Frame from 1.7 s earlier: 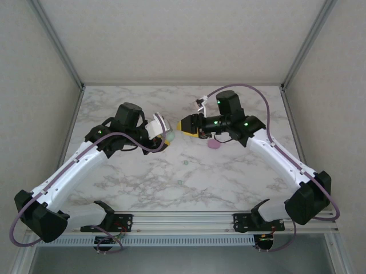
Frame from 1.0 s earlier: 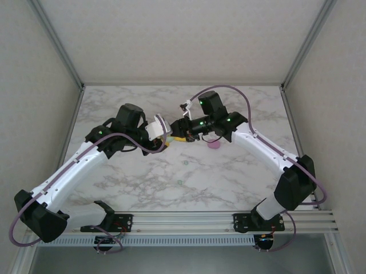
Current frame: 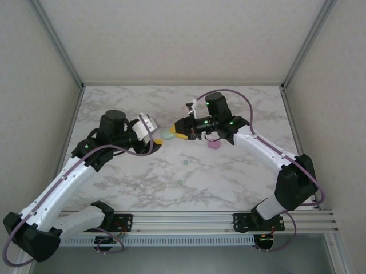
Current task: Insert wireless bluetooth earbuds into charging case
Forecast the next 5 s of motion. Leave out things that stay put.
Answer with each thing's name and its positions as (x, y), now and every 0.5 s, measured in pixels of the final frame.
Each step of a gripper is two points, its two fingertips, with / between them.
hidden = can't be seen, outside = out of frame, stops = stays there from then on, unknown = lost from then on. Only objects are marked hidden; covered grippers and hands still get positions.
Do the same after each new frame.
mint green charging case: (168, 134) (168, 125) (168, 116) (168, 112) (167, 113) (168, 115) (170, 121) (170, 121) (170, 112) stops
robot's left gripper: (155, 127)/(162, 142) (155, 117)/(163, 129) (163, 112)/(169, 126) (169, 111)/(172, 123) (169, 111)/(172, 122) (169, 116)/(172, 124) (171, 122)/(173, 130) (171, 119)/(174, 130) (171, 115)/(174, 126) (170, 110)/(173, 122) (170, 112)/(173, 122)
robot's right gripper: (170, 132)/(172, 133) (177, 114)/(177, 117) (175, 111)/(174, 114) (173, 110)/(172, 114) (173, 111)/(172, 114) (172, 114)/(172, 119) (173, 121)/(174, 125) (172, 122)/(173, 124) (174, 113)/(174, 115) stops

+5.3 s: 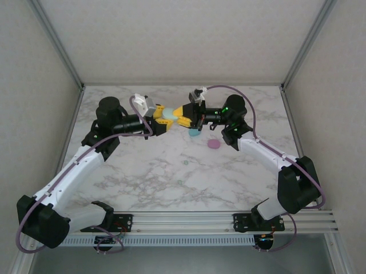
mint green charging case: (170, 114) (170, 116) (173, 120) (175, 123) (174, 123) (174, 124) (175, 124) (171, 120) (162, 119) (157, 118) (156, 119)
robot's left gripper: (170, 114)/(173, 123) (171, 116)/(173, 124) (172, 121)/(174, 128) (174, 124)/(176, 131) (174, 124)/(175, 131) (174, 124)/(175, 132) (174, 128)/(176, 135) (170, 124)/(173, 130) (159, 119)/(163, 126) (156, 122)/(160, 129) (155, 122)/(159, 129)
robot's right gripper: (174, 115)/(174, 117) (174, 116)/(174, 120) (185, 119)/(191, 120) (180, 133)/(187, 129) (180, 131)/(188, 128) (179, 130)/(187, 128) (180, 121)/(189, 120) (185, 118)/(193, 117) (196, 141)/(203, 142) (184, 160)/(191, 160) (179, 161)/(185, 161)

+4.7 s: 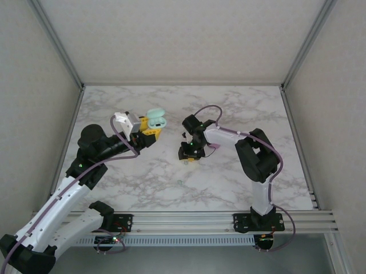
mint green earbud: (185, 163) (178, 165) (175, 165) (175, 164) (174, 170) (172, 177) (170, 179) stops
robot's right gripper: (181, 159)/(187, 159) (175, 164)/(181, 163) (169, 162)/(176, 162) (166, 158)/(172, 157) (172, 164)/(177, 164) (173, 168)/(178, 167) (167, 169)/(173, 167) (167, 173)/(174, 172) (167, 177)/(174, 177) stops

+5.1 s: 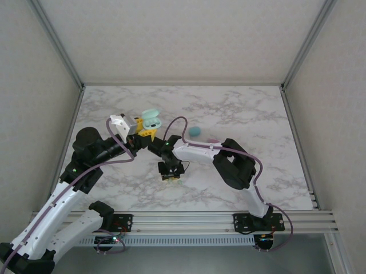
mint green charging case: (151, 119) (152, 119) (152, 119) (152, 119) (150, 118) (152, 119) (159, 122) (165, 124) stops
mint green earbud: (170, 180) (170, 180) (170, 180) (170, 181) (177, 156) (176, 144) (178, 131) (174, 127) (173, 125) stops
robot's left gripper: (150, 123)/(155, 130) (150, 123)/(155, 130) (151, 123)/(155, 130) (150, 123)/(155, 130) (149, 122)/(154, 129) (150, 123)/(155, 129) (157, 126)/(161, 132) (163, 128)/(167, 135) stops
robot's right gripper: (166, 179)/(171, 178) (167, 179)/(171, 178) (167, 179)/(171, 178) (168, 178)/(170, 178) (174, 154)/(176, 155) (175, 140)/(176, 142) (177, 127)/(177, 128) (173, 122)/(174, 123) (171, 120)/(172, 120) stops

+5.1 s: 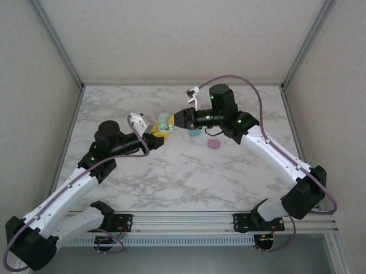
mint green charging case: (165, 123) (166, 122) (166, 120) (167, 120) (167, 121) (167, 121) (166, 121) (161, 120) (152, 120) (148, 119) (148, 119)
mint green earbud: (170, 126) (171, 126) (172, 125) (172, 125) (172, 125) (172, 126) (170, 126) (165, 124) (156, 124) stops
robot's left gripper: (164, 127)/(168, 134) (165, 125)/(168, 132) (165, 125)/(169, 131) (165, 125)/(169, 131) (165, 125)/(169, 131) (166, 125)/(169, 132) (166, 126)/(169, 132) (159, 124)/(163, 131) (150, 124)/(155, 131) (146, 123)/(151, 130) (147, 123)/(152, 129)
robot's right gripper: (169, 121)/(170, 121) (170, 119)/(172, 118) (169, 119)/(172, 119) (170, 119)/(175, 119) (173, 118)/(177, 118) (173, 118)/(175, 118) (170, 120)/(173, 119) (195, 129)/(201, 130) (176, 177)/(184, 174) (177, 181)/(183, 178) (176, 181)/(181, 178)

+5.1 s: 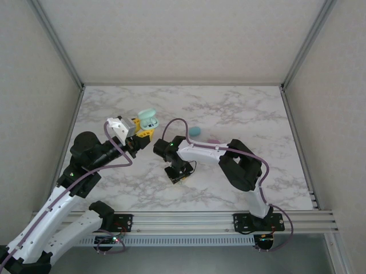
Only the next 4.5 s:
mint green charging case: (148, 119) (148, 119) (149, 119) (152, 119) (155, 119) (160, 120) (165, 123) stops
mint green earbud: (154, 123) (154, 123) (154, 123) (157, 123) (160, 123) (164, 124) hidden (171, 129) hidden hidden
mint green earbud: (180, 182) (180, 182) (180, 182) (181, 169) (182, 155) (181, 140) (168, 128) (162, 126) stops
robot's left gripper: (147, 123)/(152, 129) (147, 123)/(153, 129) (148, 123)/(154, 129) (149, 123)/(155, 129) (150, 123)/(155, 129) (158, 125)/(163, 130) (165, 127)/(169, 133) stops
robot's right gripper: (176, 181)/(181, 178) (176, 181)/(180, 178) (177, 181)/(181, 178) (178, 182)/(182, 179) (178, 178)/(180, 177) (183, 138)/(186, 138) (163, 125)/(166, 125) stops

